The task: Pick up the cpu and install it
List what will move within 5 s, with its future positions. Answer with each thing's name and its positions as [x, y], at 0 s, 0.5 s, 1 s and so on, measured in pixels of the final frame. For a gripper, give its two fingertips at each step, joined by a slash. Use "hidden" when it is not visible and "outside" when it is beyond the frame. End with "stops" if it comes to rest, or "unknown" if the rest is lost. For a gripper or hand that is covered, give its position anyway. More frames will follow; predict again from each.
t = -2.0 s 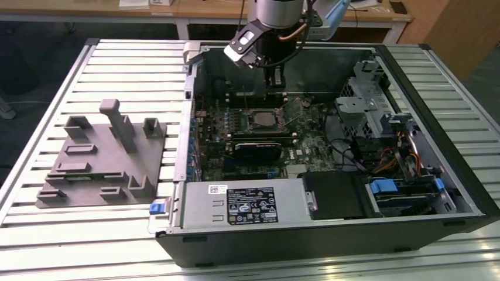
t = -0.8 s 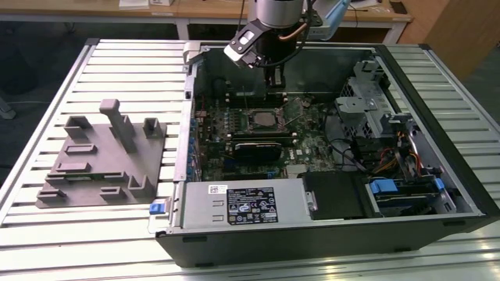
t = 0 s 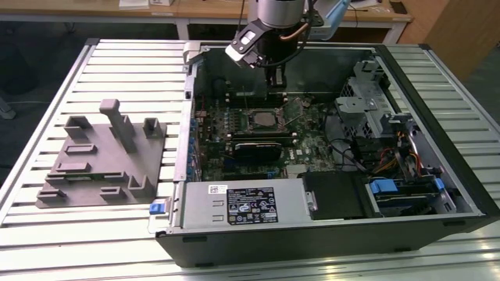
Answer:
gripper: [271, 104]/[271, 103] [273, 104]/[273, 103] [273, 104]/[273, 103] [275, 104]/[275, 103] [278, 104]/[278, 103] [278, 103]/[278, 103] [280, 103]/[280, 103] [284, 103]/[284, 103] [288, 103]/[288, 103] [289, 104]/[289, 104] [293, 104]/[293, 104]

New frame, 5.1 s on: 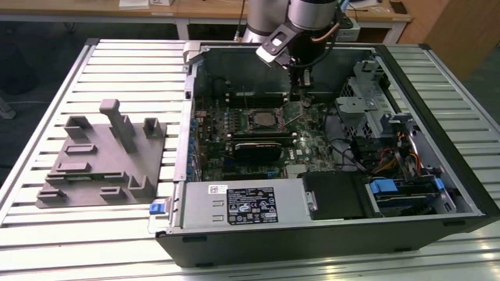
gripper: [293, 104]/[293, 104] [297, 104]/[296, 104] [299, 105]/[299, 104] [301, 105]/[301, 105] [302, 105]/[302, 105] [303, 105]/[303, 105] [305, 104]/[305, 104] stops

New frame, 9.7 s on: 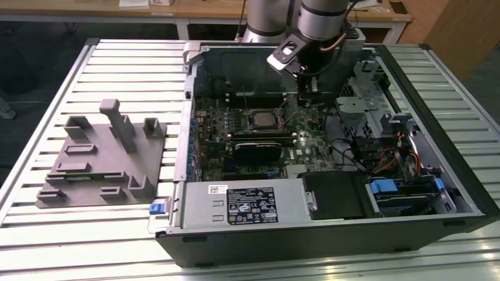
metal CPU socket retention bracket: [288, 108] [287, 108] [286, 108] [286, 108] [285, 107] [284, 107] [283, 107] [282, 106] stops
gripper: [298, 108]/[298, 108] [297, 108]/[297, 108] [296, 108]/[295, 108] [294, 108]/[294, 108] [292, 109]/[292, 108] [290, 109]/[290, 108] [289, 109]/[289, 108] [287, 109]/[287, 108] [285, 109]/[285, 108] stops

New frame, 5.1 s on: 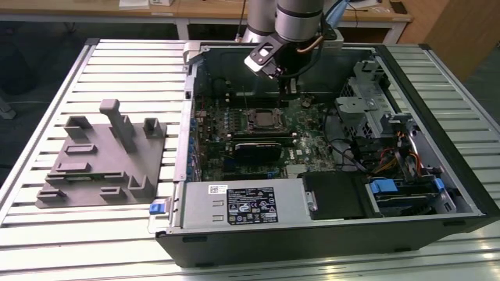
metal CPU socket retention bracket: [278, 106] [277, 107] [276, 107] [276, 107] [274, 107] [273, 108] [272, 108] [270, 110] [268, 112] stops
gripper: [281, 110]/[281, 110] [278, 112]/[278, 111] [278, 113]/[278, 113] [278, 113]/[278, 113] [276, 113]/[276, 113] [273, 114]/[273, 114] [271, 115]/[271, 115] [267, 116]/[267, 116] stops

